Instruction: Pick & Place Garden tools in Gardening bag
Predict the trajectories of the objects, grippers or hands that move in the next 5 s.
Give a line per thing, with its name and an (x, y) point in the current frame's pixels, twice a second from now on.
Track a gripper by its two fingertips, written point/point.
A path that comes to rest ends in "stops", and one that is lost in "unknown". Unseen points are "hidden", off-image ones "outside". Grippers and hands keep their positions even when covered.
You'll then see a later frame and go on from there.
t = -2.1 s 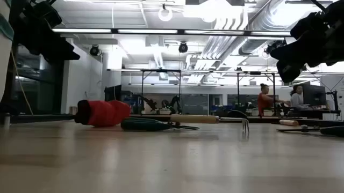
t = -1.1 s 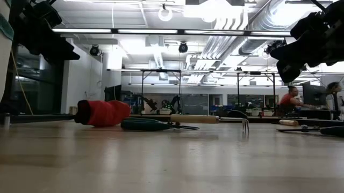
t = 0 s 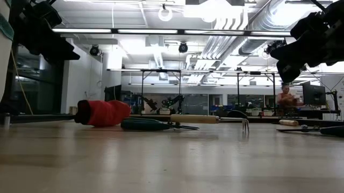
red and black gardening gloves: (103, 113) (103, 113) (103, 113) (103, 113) (103, 113) (103, 113) (99, 113) (95, 112) (91, 112) (58, 54) (38, 11)
robot's left gripper: (79, 57)/(73, 49) (80, 57)/(75, 49) (87, 51)/(83, 41) (101, 57)/(103, 44) (80, 80)/(90, 72) (95, 86)/(111, 79) (92, 104)/(109, 102) (89, 113)/(101, 114) (83, 112)/(83, 112) (52, 57)/(53, 56) outside

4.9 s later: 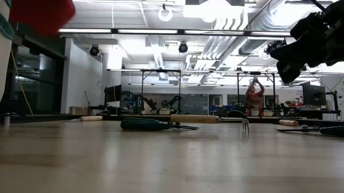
beige and green gardening bag: (4, 51) (4, 51) (4, 51) (3, 51) (4, 52) (5, 55) (6, 57) stops

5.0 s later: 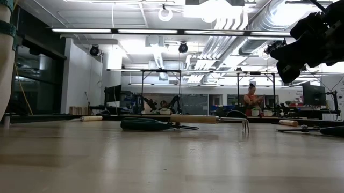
beige and green gardening bag: (6, 58) (6, 58) (6, 59) (6, 60) (22, 67) (44, 77) (66, 87) (75, 91) stops
robot's left gripper: outside outside outside outside (6, 36)/(5, 35) (71, 59)/(71, 59) (100, 70)/(100, 70) (111, 74)/(111, 74) (111, 76)/(109, 76) (120, 53)/(109, 56) (140, 48)/(137, 43)

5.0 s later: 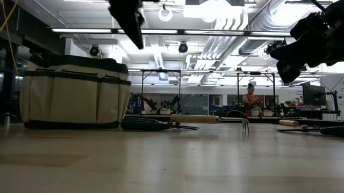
wooden-handled three-prong cultivator: (210, 120) (210, 120) (210, 120) (210, 120) (210, 120) (210, 120) (210, 98) (210, 72) (211, 45) (213, 38) (215, 37)
robot's left gripper: (142, 49)/(139, 44) (181, 72)/(182, 68) (193, 100)/(194, 102) (180, 114)/(179, 116) (180, 117)/(179, 119) (178, 119)/(177, 119) (172, 105)/(171, 106) (184, 47)/(182, 48) (188, 27)/(185, 29) (190, 25)/(186, 28) (192, 24)/(188, 27)
robot's right gripper: (271, 55)/(271, 55) (271, 56)/(271, 57) (271, 56)/(271, 57) (271, 57)/(271, 57) (271, 57)/(271, 57) (271, 56)/(271, 57) (271, 57)/(271, 57) (271, 57)/(271, 57) (267, 60)/(267, 60) (261, 52)/(261, 52) (261, 44)/(261, 44)

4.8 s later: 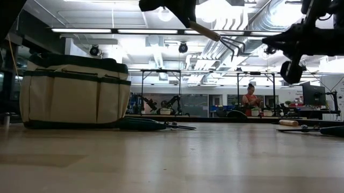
wooden-handled three-prong cultivator: (215, 37) (215, 38) (214, 39) (213, 40) (212, 42) (210, 40) (209, 38) (207, 35) (207, 22) (208, 9) (209, 9)
robot's left gripper: (192, 24)/(188, 27) (192, 24)/(188, 27) (192, 24)/(188, 27) (191, 25)/(188, 27) (191, 25)/(188, 27) (190, 25)/(187, 27) (178, 20)/(176, 21) outside outside outside outside
robot's right gripper: (262, 41)/(262, 41) (261, 38)/(261, 38) (248, 15)/(246, 19) (217, 27)/(215, 46) (204, 34)/(203, 47) (204, 40)/(204, 44) (203, 40)/(203, 44) (198, 32)/(198, 36) (195, 8)/(196, 11) (194, 3)/(195, 5) (195, 4)/(196, 7)

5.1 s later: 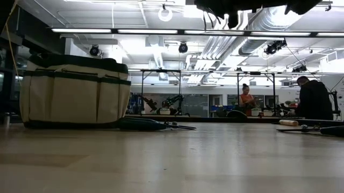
wooden-handled three-prong cultivator: (209, 9) (209, 9) (205, 8) (204, 8) (202, 8) (191, 8) (169, 6) (145, 6) (113, 25) (100, 40) (95, 43)
robot's left gripper: outside outside outside outside outside outside (160, 2)/(163, 1) outside (118, 0)/outside (103, 26)/(109, 25) (104, 18)/(110, 17)
robot's right gripper: (195, 3)/(196, 6) (195, 2)/(196, 4) (195, 4)/(196, 6) (195, 4)/(196, 7) (195, 6)/(197, 8) (194, 6)/(197, 12) (205, 10)/(209, 21) (210, 12)/(215, 24) (211, 15)/(215, 27) (213, 10)/(214, 25) (215, 15)/(215, 29)

